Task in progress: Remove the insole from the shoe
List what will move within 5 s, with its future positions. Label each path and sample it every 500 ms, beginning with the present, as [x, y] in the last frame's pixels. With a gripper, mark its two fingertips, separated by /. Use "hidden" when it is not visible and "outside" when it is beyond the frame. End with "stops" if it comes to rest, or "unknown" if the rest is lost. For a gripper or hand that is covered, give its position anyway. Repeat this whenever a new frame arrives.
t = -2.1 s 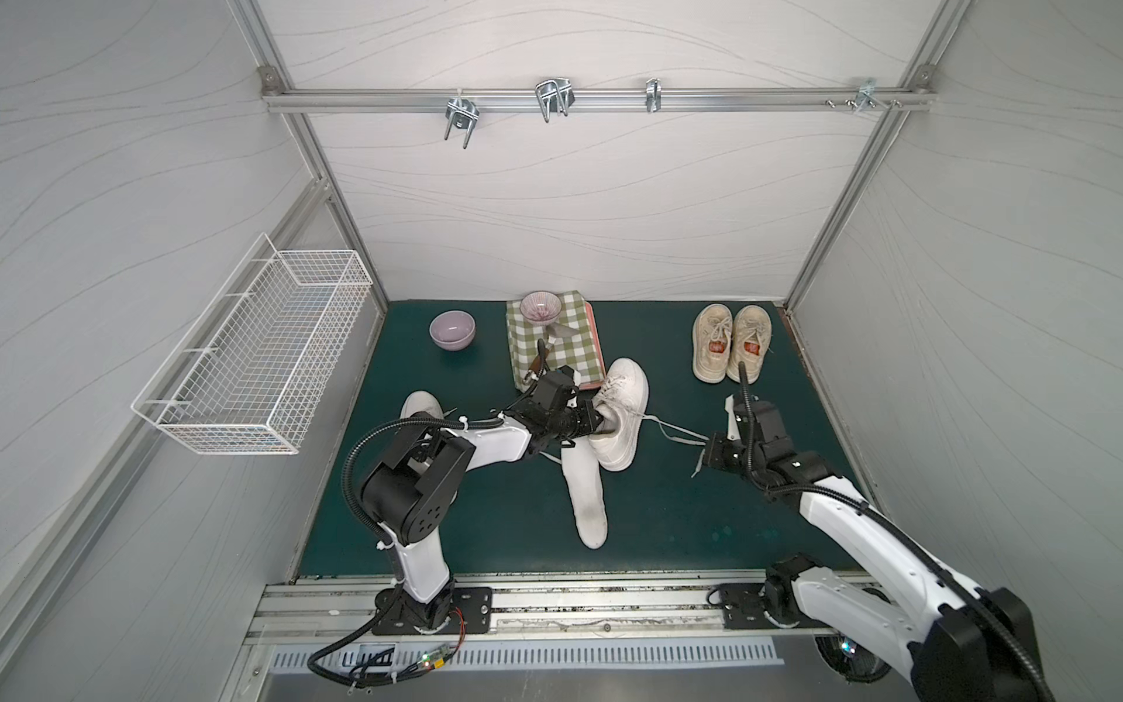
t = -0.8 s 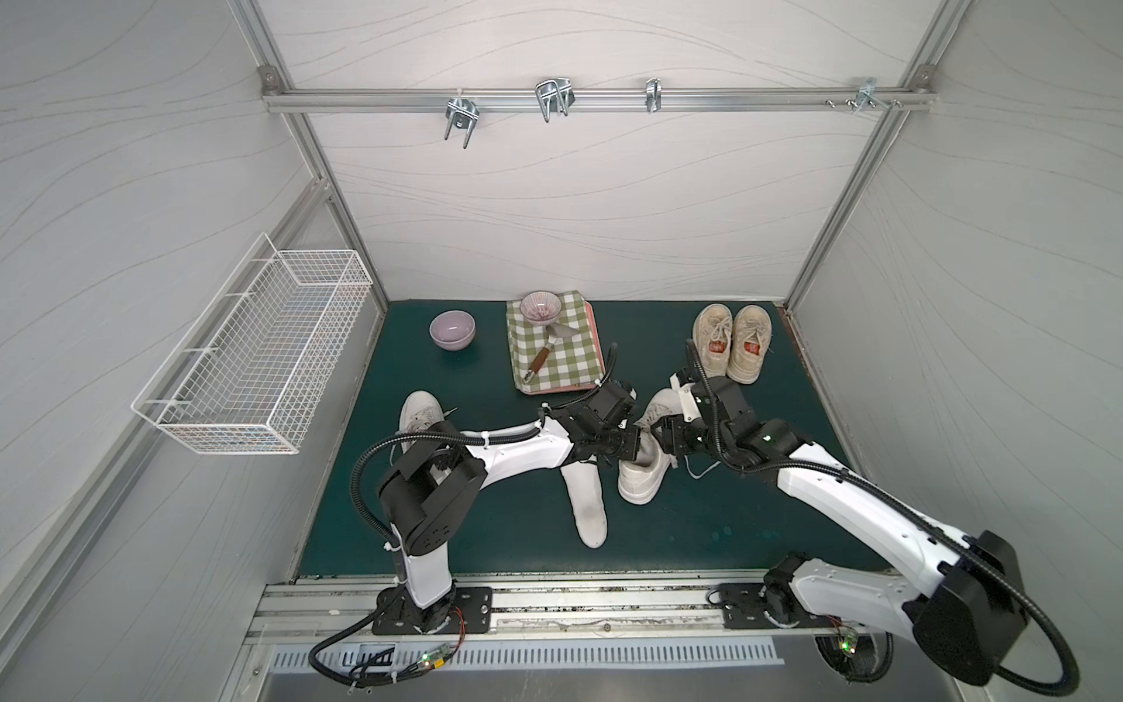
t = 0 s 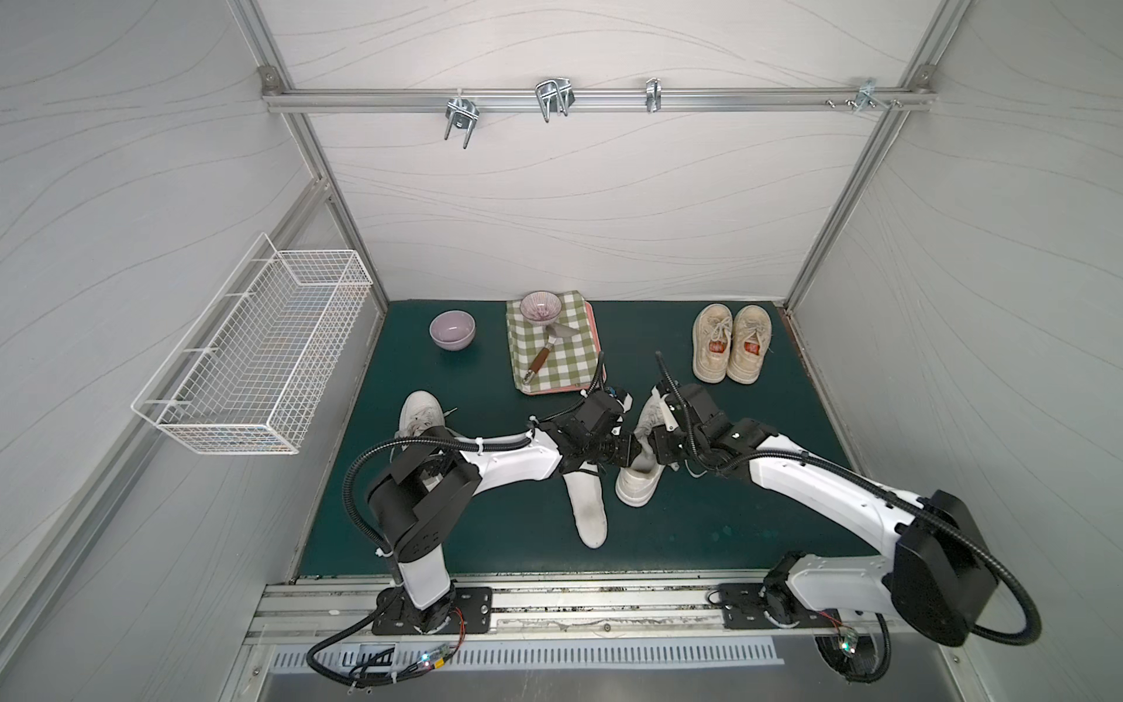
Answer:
white lace-up sneaker: [648, 449] [650, 451] [652, 452] [654, 454] [654, 456] [656, 463] [658, 475] [647, 454] [636, 425] stops
white insole: [648, 451] [650, 452] [652, 454] [654, 456] [654, 457] [655, 465] [656, 476] [646, 456] [636, 427] stops
robot's left gripper: [632, 448]/[643, 450] [633, 449]/[638, 450] [634, 450]/[638, 451] [634, 452]/[638, 452] [634, 452]/[637, 453] [636, 460]/[639, 462] [633, 472]/[637, 474] [628, 473]/[631, 475] [618, 427]/[622, 428] [627, 433]/[646, 433] [622, 426]/[642, 428]
robot's right gripper: [648, 441]/[660, 438] [647, 427]/[660, 423] [660, 418]/[676, 415] [664, 412]/[683, 410] [655, 412]/[682, 408] [655, 396]/[688, 396] [653, 364]/[689, 368] [656, 335]/[694, 343] [677, 380]/[716, 391] [655, 415]/[687, 419] [641, 416]/[662, 416]

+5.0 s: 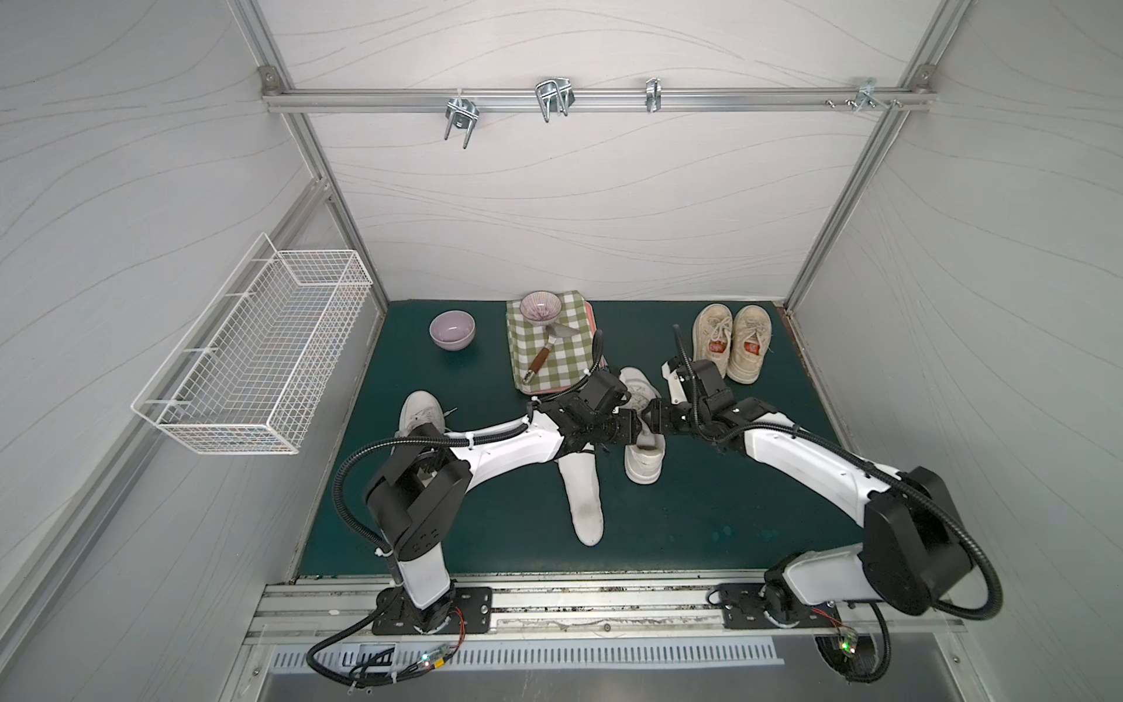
robot's left gripper: [622, 426]/[642, 428] [626, 419]/[637, 420] [625, 417]/[632, 417] [617, 416]/[630, 416] [624, 411]/[634, 411] [619, 415]/[621, 415] [618, 419]/[620, 419] [619, 422]/[625, 422] [622, 427]/[640, 431] [629, 417]/[651, 422] [631, 415]/[648, 418]
robot's right gripper: [641, 416]/[663, 416] [642, 412]/[653, 411] [651, 410]/[657, 410] [654, 413]/[662, 413] [653, 419]/[660, 419] [661, 420]/[664, 420] [636, 436]/[657, 432] [643, 438]/[671, 434] [657, 423]/[674, 421] stops

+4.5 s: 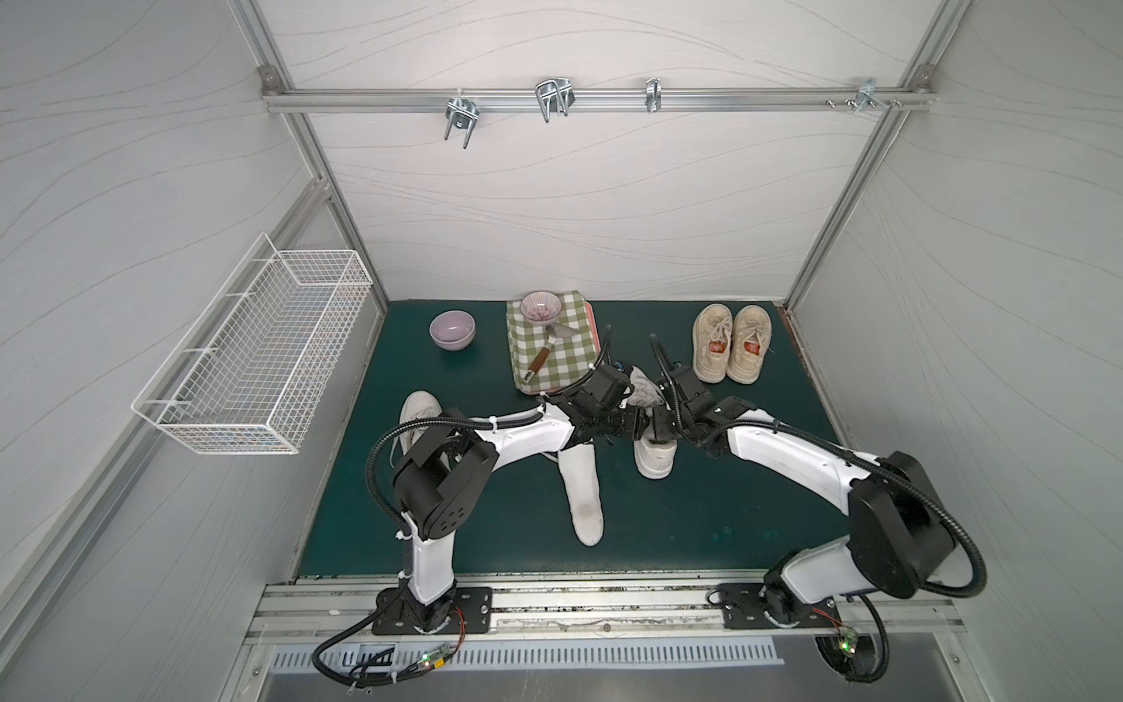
robot's left gripper: [628, 418]/[650, 423] [631, 415]/[648, 418] [635, 408]/[651, 411] [638, 406]/[645, 407] [630, 403]/[634, 404] [627, 405]/[631, 405] [630, 411]/[634, 411] [633, 416]/[636, 416] stops
robot's right gripper: [659, 419]/[671, 419] [657, 417]/[669, 416] [647, 425]/[659, 425] [637, 423]/[652, 425] [631, 418]/[650, 419] [635, 415]/[645, 415] [646, 420]/[648, 420] [651, 422]/[652, 423] [652, 423]/[653, 424] [631, 436]/[644, 437] [631, 434]/[641, 435]

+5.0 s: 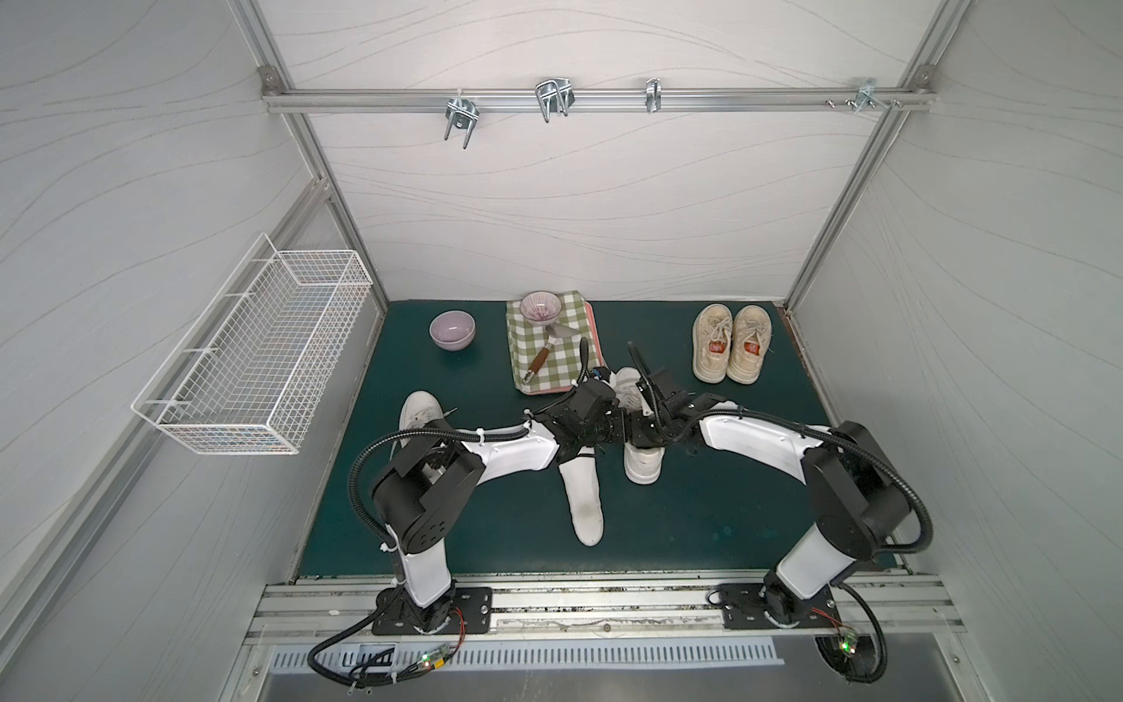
white lace-up sneaker: [635, 425] [635, 426] [635, 428] [639, 432] [642, 432] [642, 439] [638, 445] [639, 448] [640, 449] [642, 444] [637, 439]
white insole: [635, 426] [635, 428] [635, 430] [639, 433] [642, 433] [642, 441] [638, 446] [639, 449] [640, 451] [642, 446] [637, 441]
robot's left gripper: [628, 422]/[631, 422] [622, 420]/[625, 420] [620, 422]/[624, 422] [620, 425]/[624, 425] [627, 427]/[630, 427] [624, 438]/[632, 439] stops
robot's right gripper: [631, 434]/[641, 434] [634, 431]/[636, 431] [634, 434]/[636, 434] [633, 432]/[634, 433] [639, 431]/[640, 431] [637, 438]/[638, 438] [641, 440]/[646, 440] [639, 454]/[649, 453] [637, 458]/[644, 458] [637, 445]/[650, 446] [628, 449]/[644, 449]

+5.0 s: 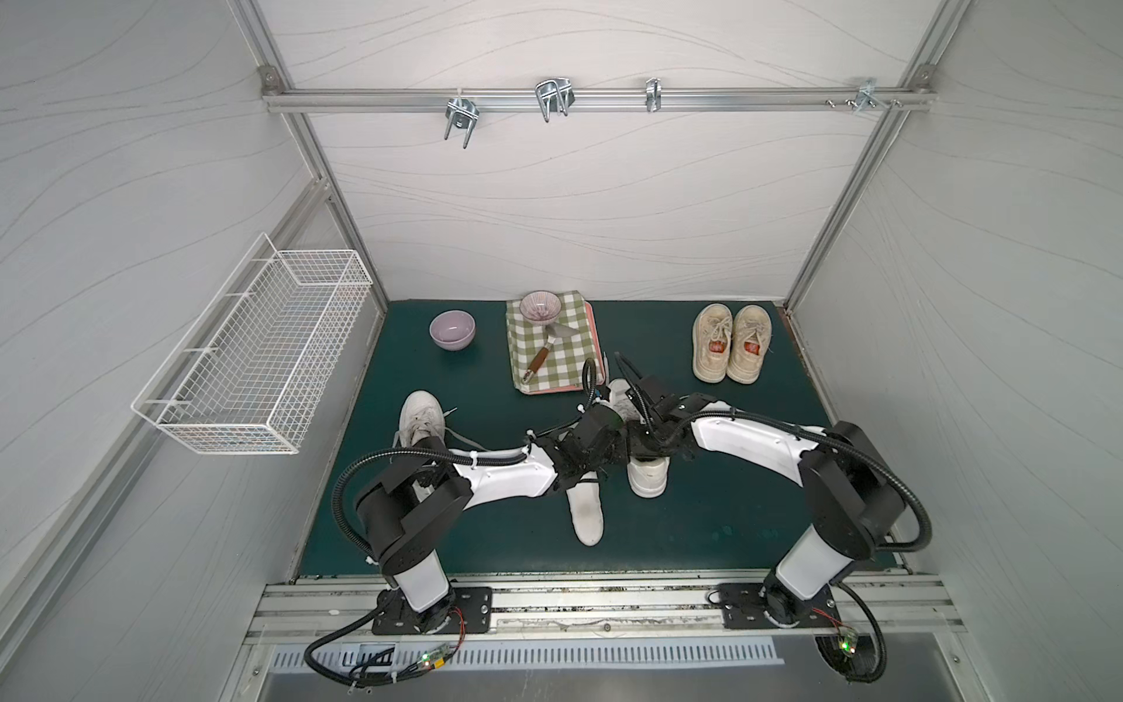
white lace-up sneaker: [637, 439] [637, 439] [637, 439] [637, 439] [641, 443] [637, 446] [634, 442] [635, 435] [645, 424] [656, 421] [657, 428]
white insole: [637, 441] [637, 441] [637, 441] [637, 441] [641, 444] [637, 448] [634, 444] [634, 435] [641, 425] [651, 422] [652, 427]
robot's left gripper: [626, 438]/[630, 438] [622, 434]/[625, 434] [622, 435]/[626, 435] [618, 435]/[621, 435] [620, 438]/[624, 438] [622, 449]/[626, 449] [618, 446]/[622, 446] [616, 435]/[626, 435] [616, 439]/[627, 439] [633, 416]/[637, 416] [634, 436]/[637, 436]
robot's right gripper: [628, 449]/[644, 449] [629, 446]/[632, 446] [627, 443]/[629, 443] [632, 443]/[634, 443] [636, 443]/[638, 444] [641, 451]/[643, 451] [632, 449]/[633, 450] [632, 435]/[633, 436] [632, 429]/[632, 429] [645, 417]/[646, 418] [641, 429]/[642, 430]

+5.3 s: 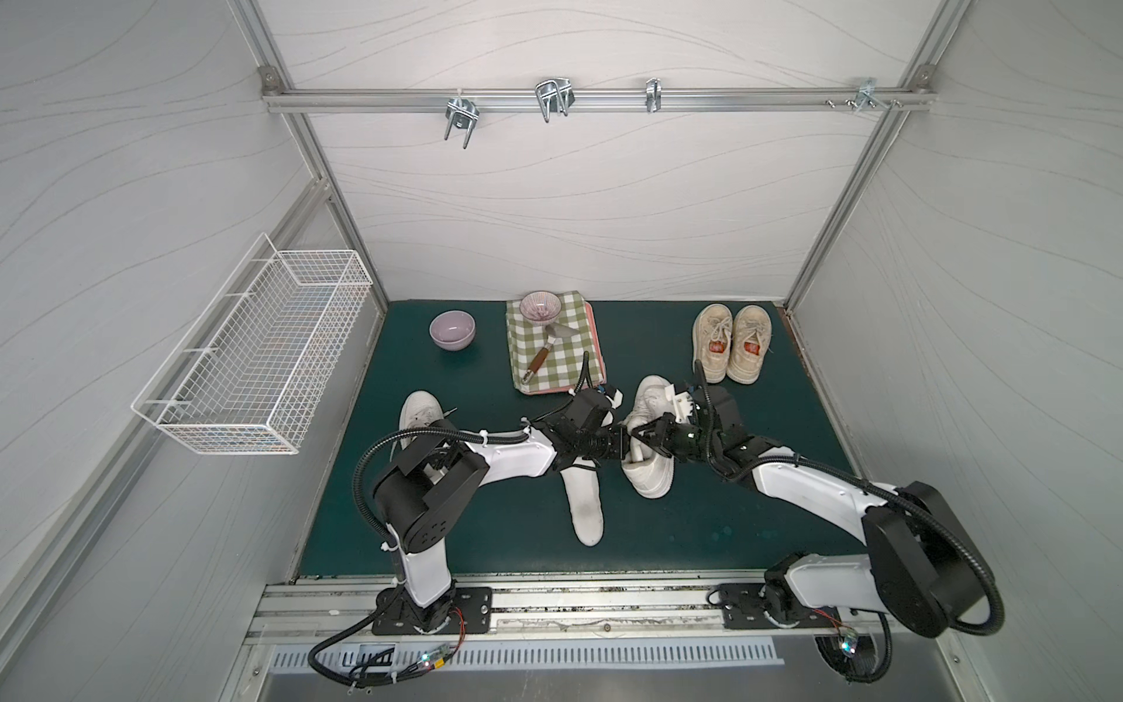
white lace-up sneaker: [651, 435] [646, 436] [642, 437] [641, 436] [646, 432] [640, 416] [639, 404] [633, 391] [577, 370] [466, 416] [458, 392]
white insole: [646, 433] [642, 435] [639, 435] [638, 434] [642, 430] [642, 418] [667, 412] [691, 426] [693, 441] [660, 455] [654, 455]
robot's left gripper: [632, 445]/[636, 445] [629, 446]/[632, 446] [627, 446]/[629, 447] [622, 448]/[624, 448] [621, 439]/[624, 439] [616, 425]/[619, 425] [616, 409]/[619, 409] [618, 394]/[621, 394] [550, 385]/[553, 385] [441, 434]/[445, 433] [441, 402]/[445, 400]
robot's right gripper: [632, 434]/[632, 435] [629, 436]/[633, 438] [624, 443]/[633, 444] [619, 444]/[620, 444] [635, 439]/[635, 439] [640, 419]/[640, 419] [663, 427]/[663, 427] [689, 445]/[689, 445] [688, 458]/[689, 458] [658, 471]/[659, 471] [654, 471]/[654, 470]

